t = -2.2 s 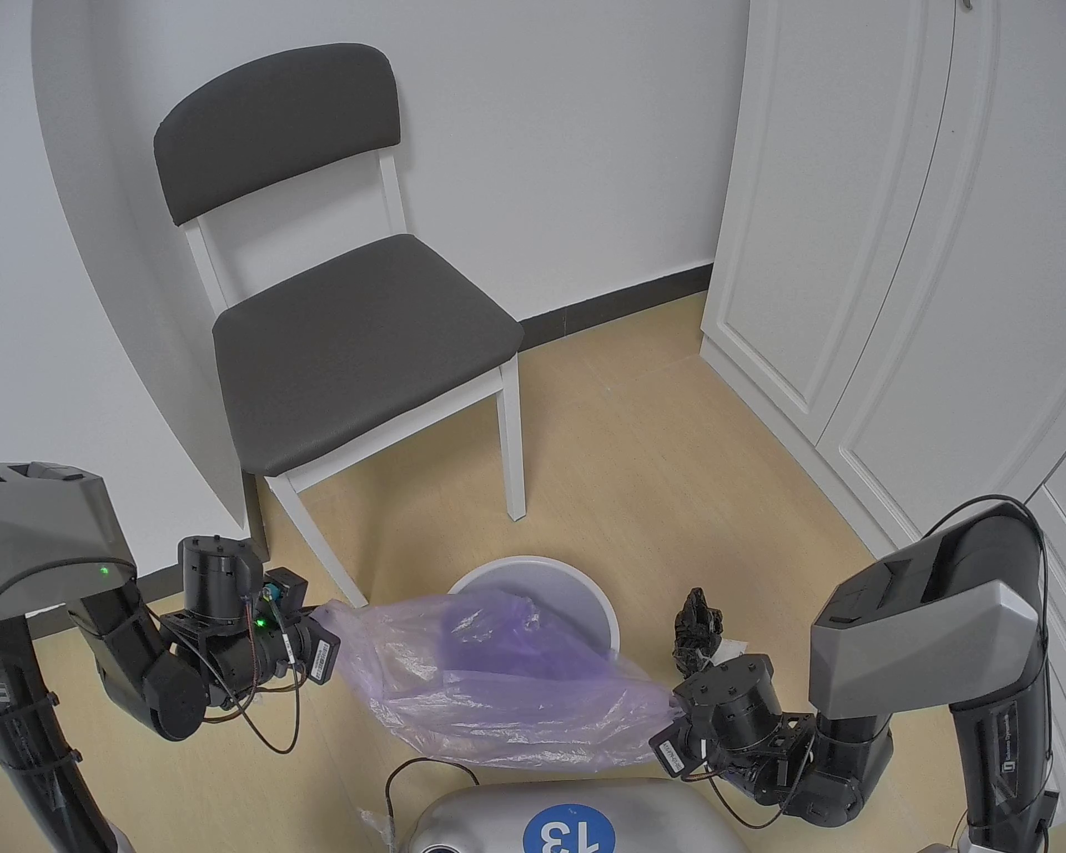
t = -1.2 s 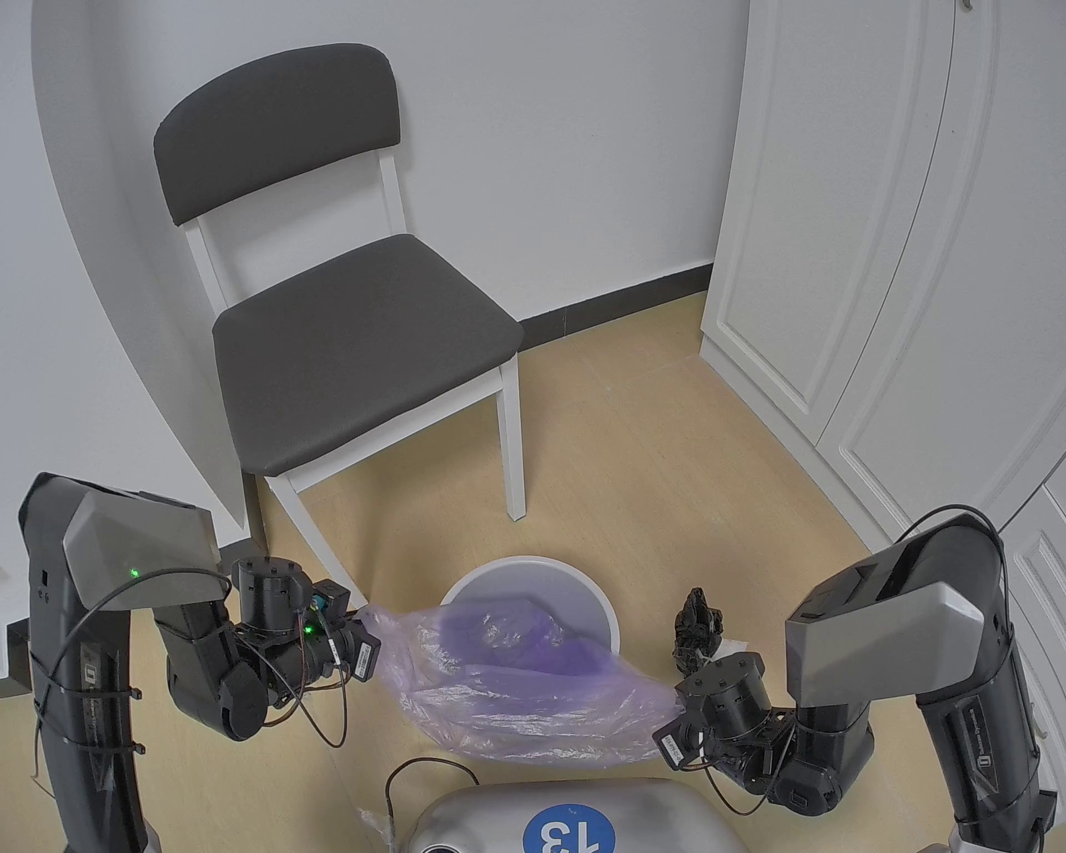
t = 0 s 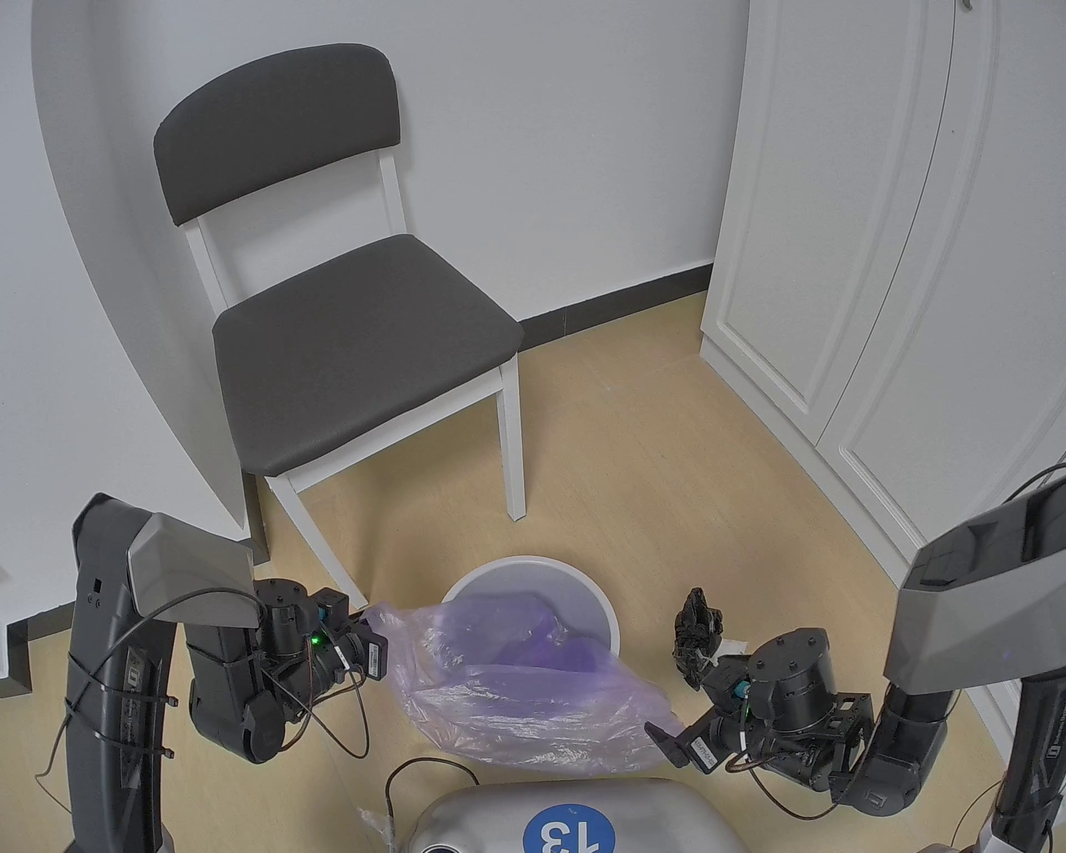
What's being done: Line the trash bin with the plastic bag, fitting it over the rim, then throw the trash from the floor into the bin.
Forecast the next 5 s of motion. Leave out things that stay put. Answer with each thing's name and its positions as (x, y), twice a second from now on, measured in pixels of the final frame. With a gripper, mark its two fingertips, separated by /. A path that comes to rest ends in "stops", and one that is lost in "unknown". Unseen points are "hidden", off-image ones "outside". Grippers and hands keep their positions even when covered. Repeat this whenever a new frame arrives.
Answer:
purple plastic bag: (520, 683) (520, 683) (522, 684) (523, 685) (524, 686) (525, 683) (527, 657) (529, 638) (530, 630) (530, 625) (527, 621)
robot's left gripper: (379, 614)/(383, 616) (379, 611)/(382, 612) (346, 611)/(411, 624) (333, 623)/(403, 633) (333, 629)/(403, 639) (331, 631)/(400, 639) (345, 616)/(416, 618) (351, 588)/(424, 588) (348, 582)/(422, 583) (345, 579)/(420, 581) (340, 571)/(415, 571)
robot's right gripper: (646, 721)/(716, 658) (533, 737)/(583, 650) (516, 748)/(559, 663) (518, 724)/(562, 650) (540, 689)/(544, 682) (563, 639)/(566, 636) (583, 575)/(586, 573) (580, 542)/(583, 541) (586, 524)/(589, 523) (578, 513)/(581, 512) (569, 507)/(586, 506)

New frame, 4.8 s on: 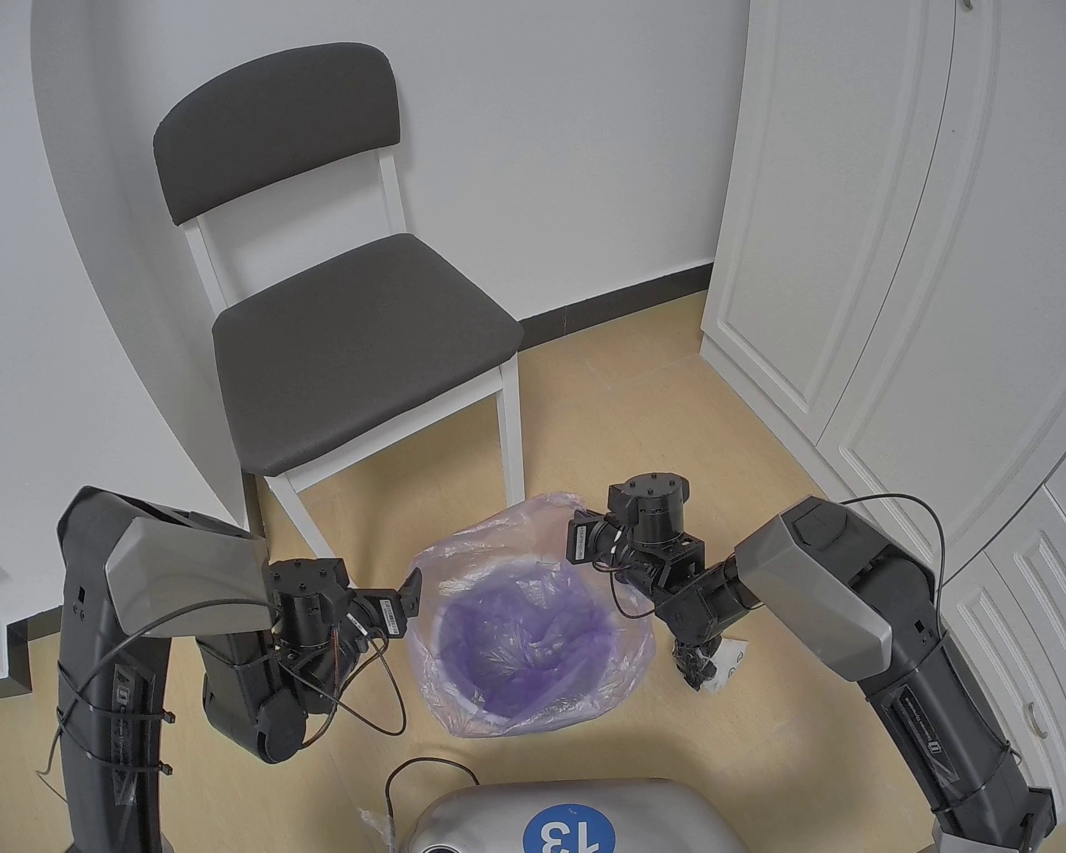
robot's left gripper: (342, 575)/(417, 576) (339, 566)/(414, 566) (341, 564)/(419, 570) (378, 561)/(458, 581) (414, 528)/(490, 549) (386, 540)/(458, 563) (361, 544)/(431, 567) (352, 562)/(417, 589) (339, 546)/(405, 569) (337, 548)/(406, 571) (349, 575)/(419, 603)
robot's right gripper: (576, 510)/(580, 509) (540, 496)/(606, 495) (558, 548)/(621, 534) (607, 552)/(667, 533) (596, 560)/(656, 540) (603, 553)/(660, 544) (597, 553)/(653, 553) (603, 546)/(662, 556) (608, 498)/(664, 518) (605, 556)/(667, 563) (577, 627)/(644, 604)

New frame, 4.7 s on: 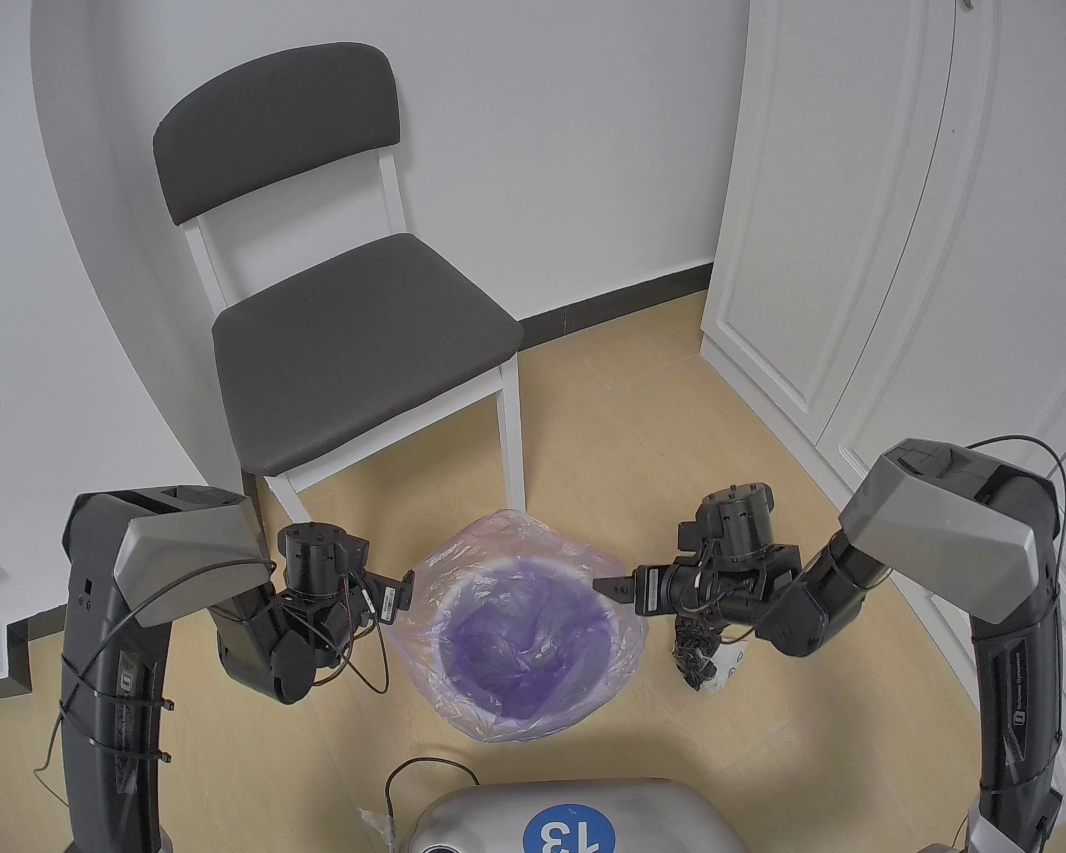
purple plastic bag: (520, 626) (521, 626) (522, 626) (526, 628) (527, 633) (524, 641) (522, 648) (520, 646) (521, 643) (511, 654) (524, 651)
robot's left gripper: (342, 558)/(411, 583) (356, 565)/(426, 592) (376, 547)/(444, 573) (374, 543)/(440, 570) (365, 555)/(429, 585) (358, 573)/(420, 603) (348, 588)/(410, 618) (339, 554)/(403, 576) (329, 570)/(396, 590) (311, 582)/(384, 602) (296, 570)/(371, 589)
robot's right gripper: (588, 591)/(654, 585) (602, 616)/(667, 594) (619, 605)/(681, 590) (624, 564)/(686, 555) (626, 555)/(687, 540) (625, 594)/(681, 573) (620, 595)/(676, 573) (620, 569)/(679, 556) (624, 555)/(686, 550) (610, 639)/(676, 622) (608, 585)/(673, 571)

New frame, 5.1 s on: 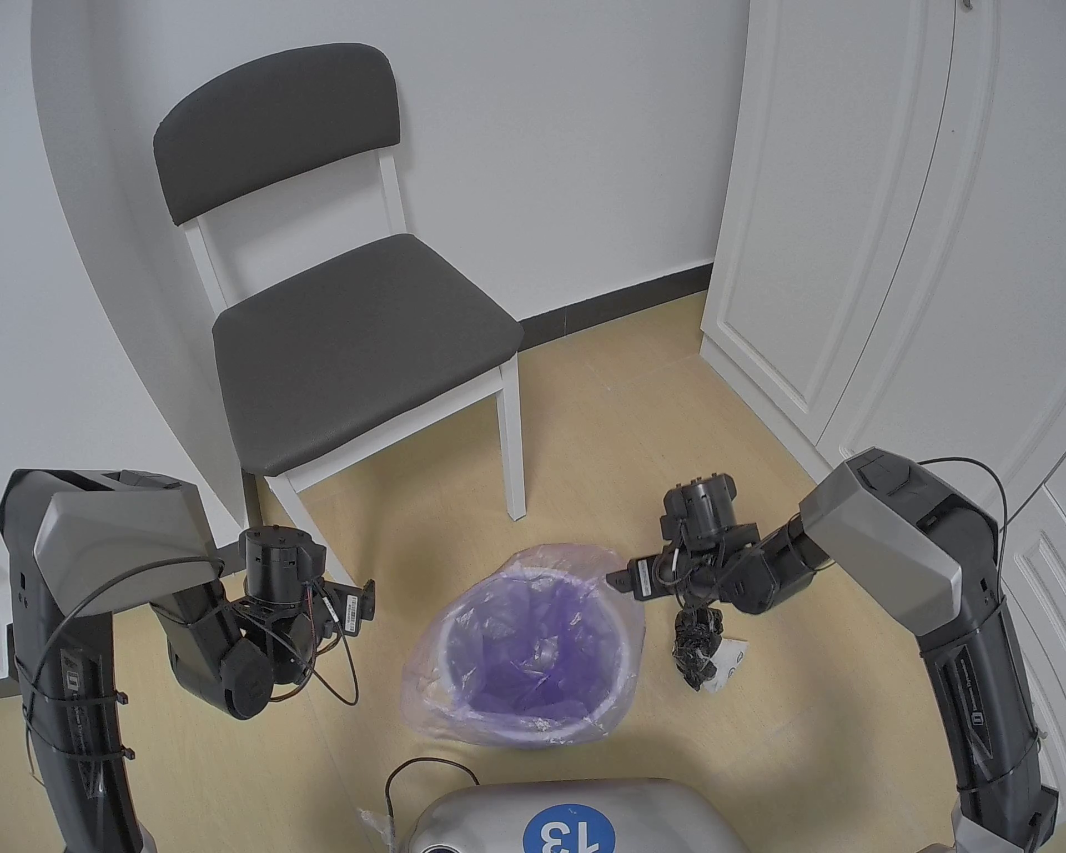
purple plastic bag: (528, 650) (518, 670) stops
robot's left gripper: (295, 568)/(370, 587) (292, 568)/(366, 586) (296, 579)/(370, 598) (327, 590)/(402, 614) (369, 600)/(442, 637) (400, 598)/(465, 641) (376, 582)/(439, 622) (364, 572)/(426, 609) (366, 590)/(425, 626) (375, 578)/(434, 612) (383, 554)/(443, 588)
robot's right gripper: (614, 564)/(678, 552) (625, 555)/(685, 546) (583, 564)/(644, 554) (590, 585)/(649, 573) (593, 509)/(647, 516) (603, 526)/(655, 539) stops

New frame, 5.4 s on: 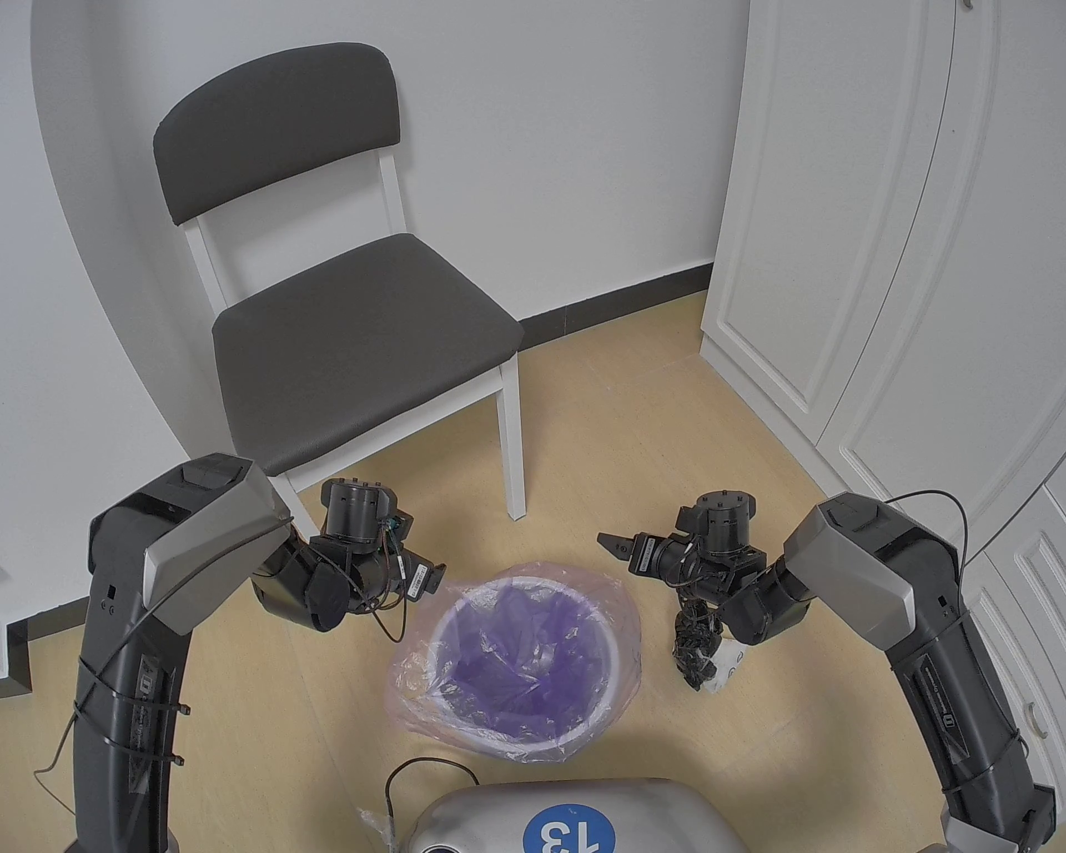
robot's left gripper: (380, 537)/(440, 570) (385, 524)/(445, 558) (451, 508)/(514, 541) (419, 539)/(485, 560) (362, 561)/(429, 576) (357, 588)/(419, 612) (368, 581)/(426, 615) (391, 533)/(447, 568) (387, 519)/(446, 546) (347, 546)/(409, 569) (341, 629)/(401, 668)

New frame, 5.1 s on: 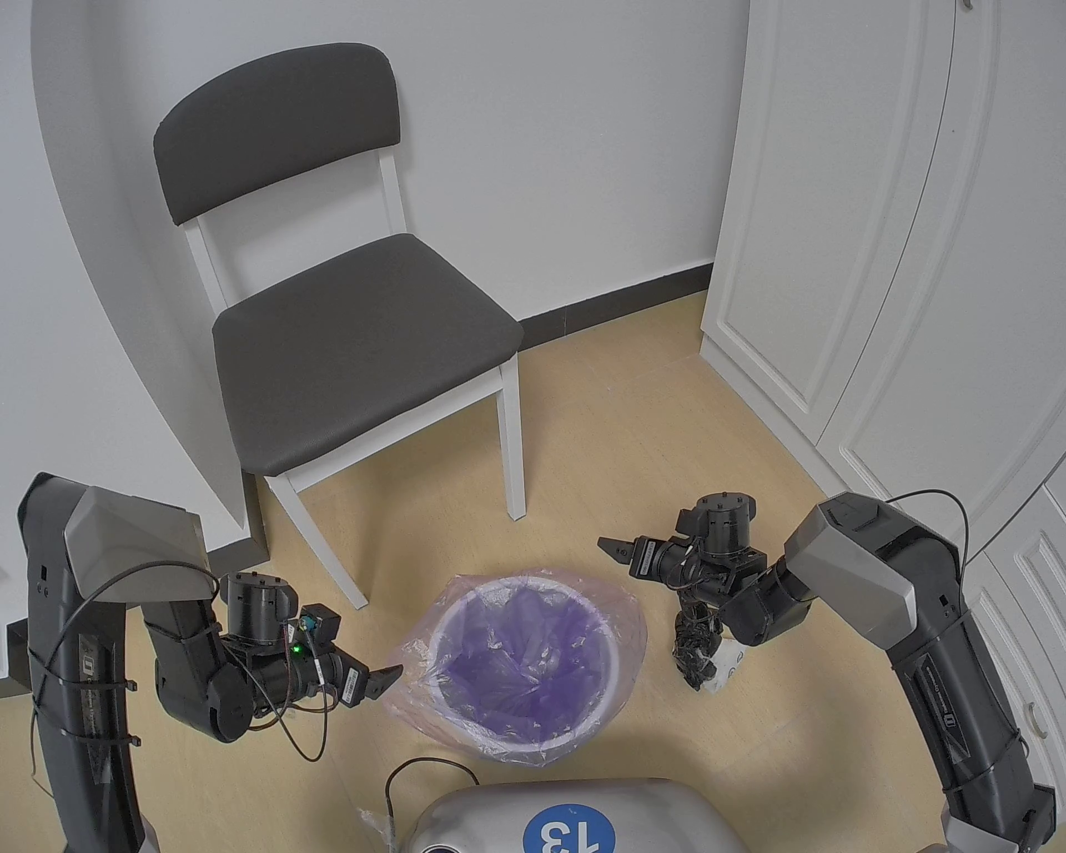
robot's left gripper: (340, 632)/(400, 672) (361, 625)/(422, 668) (357, 606)/(416, 648) (387, 580)/(442, 624) (393, 548)/(448, 589) (364, 549)/(417, 590) (364, 562)/(417, 602) (357, 553)/(414, 592) (338, 564)/(405, 589) (331, 592)/(399, 610) (328, 616)/(396, 632)
robot's right gripper: (601, 539)/(653, 549) (601, 539)/(653, 550) (601, 539)/(653, 550) (601, 539)/(653, 550) (601, 539)/(653, 550) (601, 539)/(653, 550) (601, 539)/(653, 550) (602, 542)/(654, 552) (629, 597)/(685, 578) (653, 642)/(704, 610) (653, 600)/(701, 559)

